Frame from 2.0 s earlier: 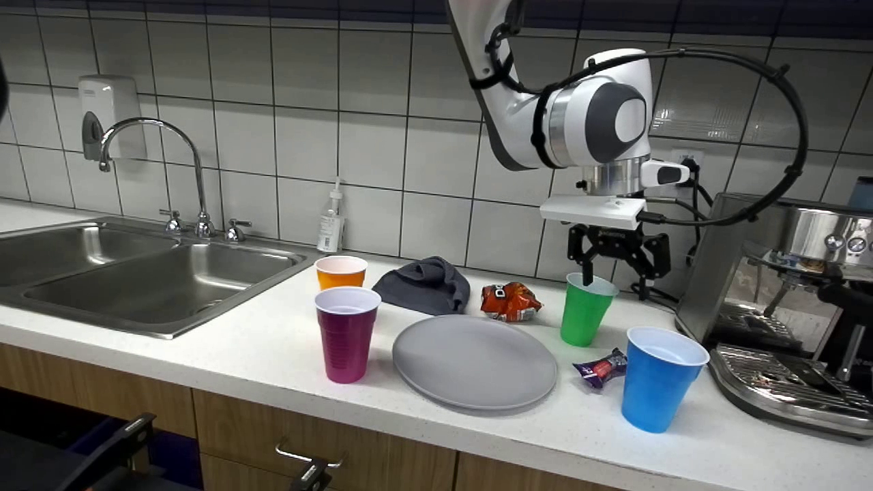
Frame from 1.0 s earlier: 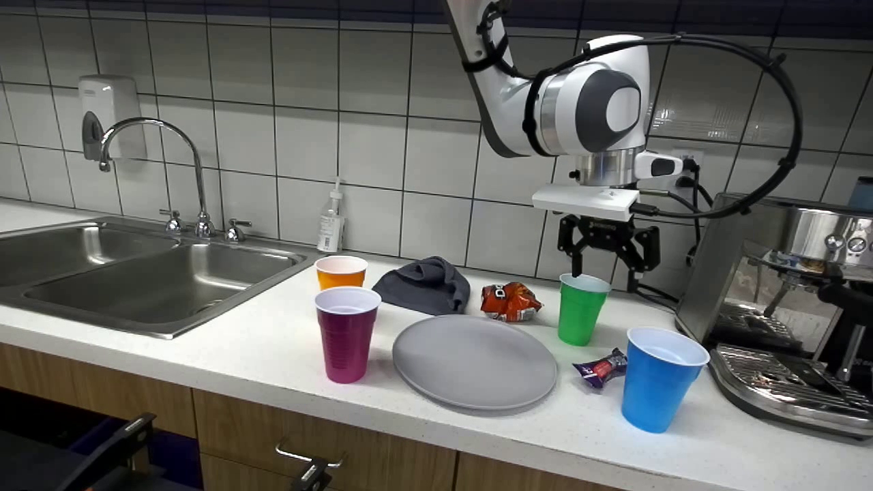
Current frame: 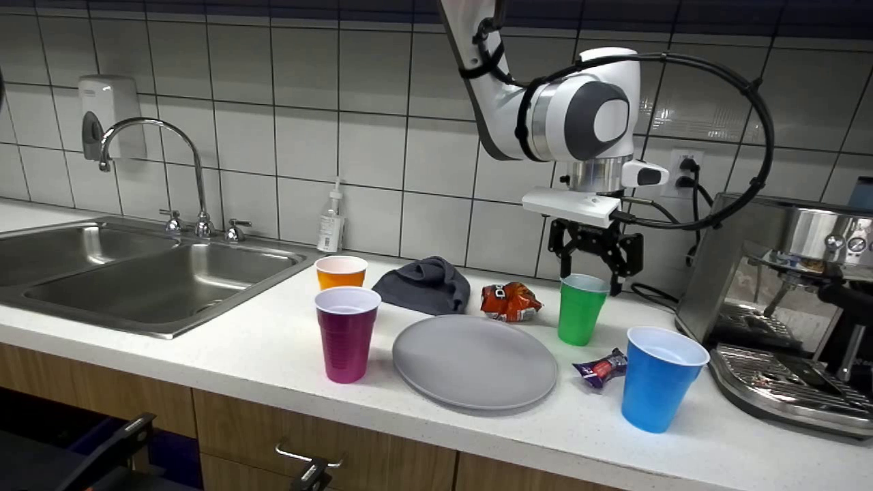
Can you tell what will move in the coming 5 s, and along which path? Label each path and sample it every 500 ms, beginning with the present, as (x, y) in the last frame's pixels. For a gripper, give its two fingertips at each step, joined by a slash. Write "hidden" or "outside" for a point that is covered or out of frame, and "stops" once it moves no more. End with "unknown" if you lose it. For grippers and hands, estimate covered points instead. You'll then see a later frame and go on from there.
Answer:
gripper: (615, 295)/(567, 280) (615, 295)/(567, 280) (616, 296)/(568, 280) (620, 290)/(573, 275) (623, 296)/(578, 281) (625, 308)/(581, 293) (614, 308)/(596, 301) (609, 303)/(607, 302) (624, 300)/(621, 300) (619, 293)/(617, 292) (608, 291)/(606, 290)

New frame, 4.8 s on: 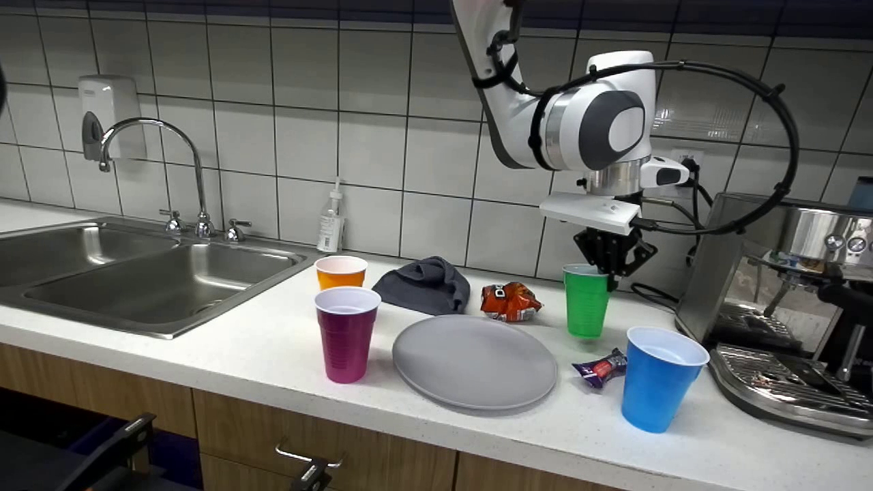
green plastic cup: (587, 300) (569, 295) (547, 296) (526, 298) (505, 300) (502, 308) stops
gripper: (613, 292)/(611, 291) (596, 286)/(593, 286) (566, 287)/(564, 286) (539, 289)/(536, 288) (531, 291)/(528, 290) (528, 299)/(526, 298) (523, 301)/(521, 300) (535, 304)/(517, 296) (564, 298)/(519, 281) (595, 282)/(542, 267) (621, 285)/(562, 270)

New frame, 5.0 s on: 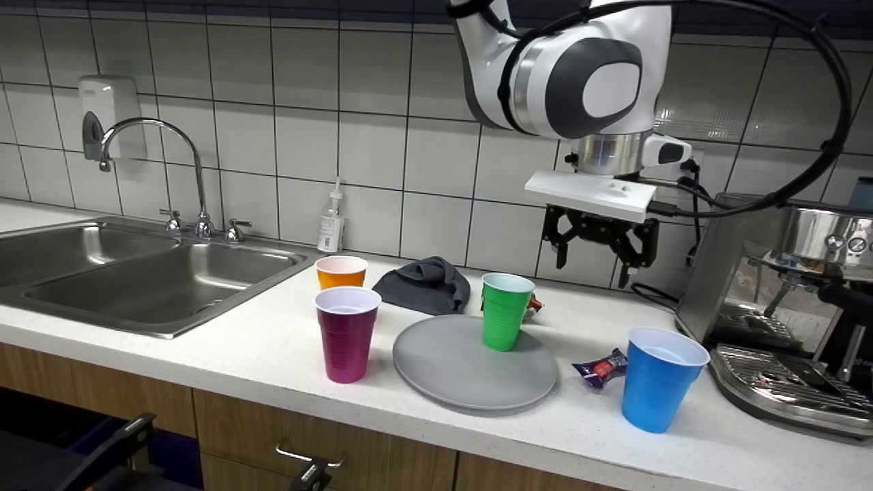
gripper: (621, 285)/(562, 270) (651, 292)/(586, 277) (674, 298)/(603, 284) (669, 317)/(599, 304) (661, 335)/(594, 322) (660, 339)/(593, 326) (661, 339)/(593, 326) (658, 343)/(591, 330) (649, 349)/(592, 339) (625, 351)/(607, 348) (627, 347)/(624, 346)

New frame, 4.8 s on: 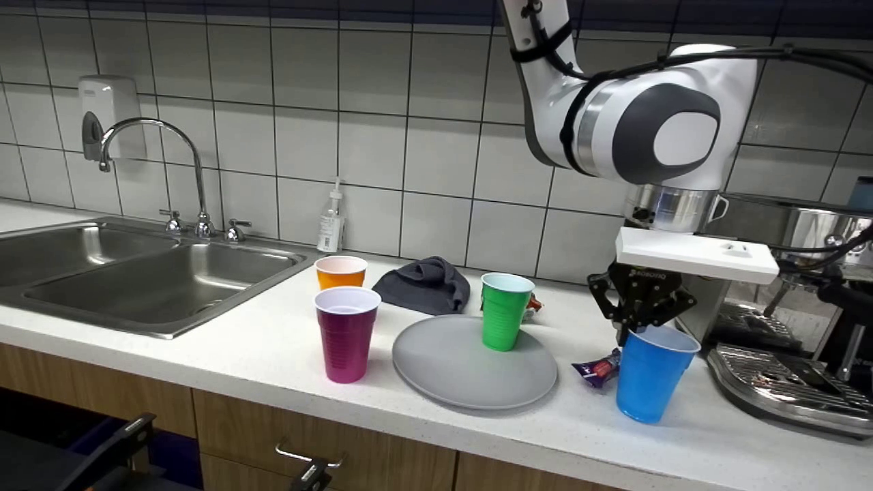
blue plastic cup: (653, 372) (649, 362) (645, 351) (617, 343) (573, 338) (547, 335) (538, 333) (535, 333) (531, 336) (528, 341) (527, 341)
gripper: (625, 347)/(621, 347) (630, 342)/(627, 342) (626, 328)/(623, 328) (599, 318)/(596, 319) (549, 317)/(546, 317) (521, 315)/(518, 316) (515, 315)/(512, 315) (512, 316)/(509, 316) (509, 320)/(506, 321) (513, 325)/(500, 328) (530, 319)/(487, 329)

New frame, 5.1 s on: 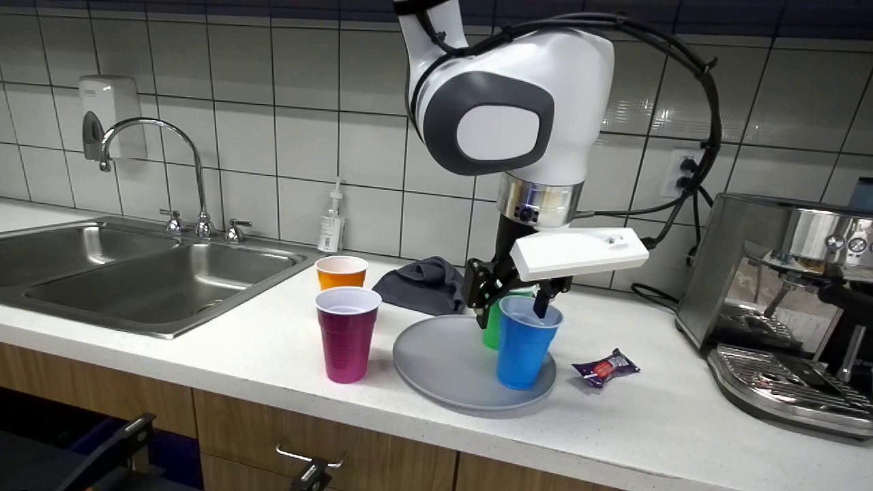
gripper: (534, 316)/(484, 328) (539, 304)/(485, 316) (534, 284)/(481, 296) (520, 269)/(468, 280) (494, 264)/(443, 275) (471, 264)/(421, 276) (450, 272)/(399, 284) (447, 276)/(395, 288) (446, 280)/(393, 291) (446, 289)/(390, 298) (436, 288)/(377, 294)

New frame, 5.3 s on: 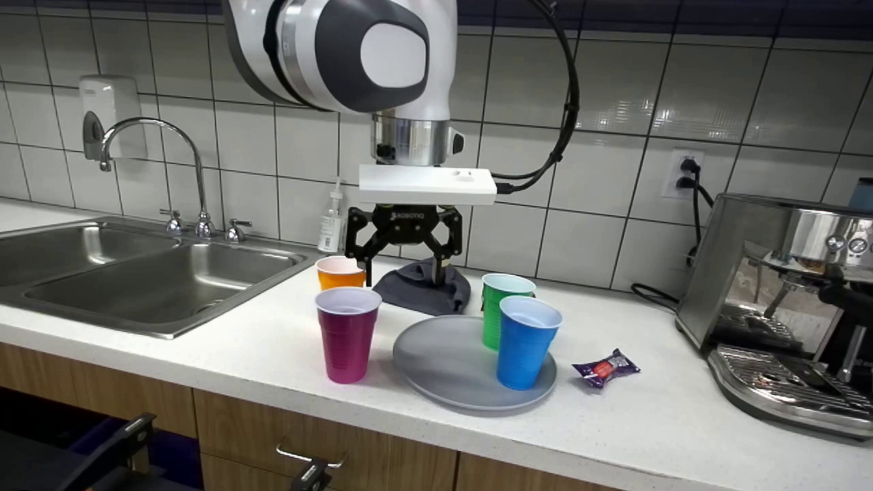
gripper: (432, 280)/(371, 285) (427, 276)/(364, 283) (424, 279)/(360, 285) (424, 280)/(360, 286) (424, 284)/(360, 286) (413, 290)/(352, 289) (401, 301)/(342, 300) (395, 317)/(338, 314) (382, 333)/(346, 329) (366, 334)/(361, 334) (366, 331)/(361, 331)

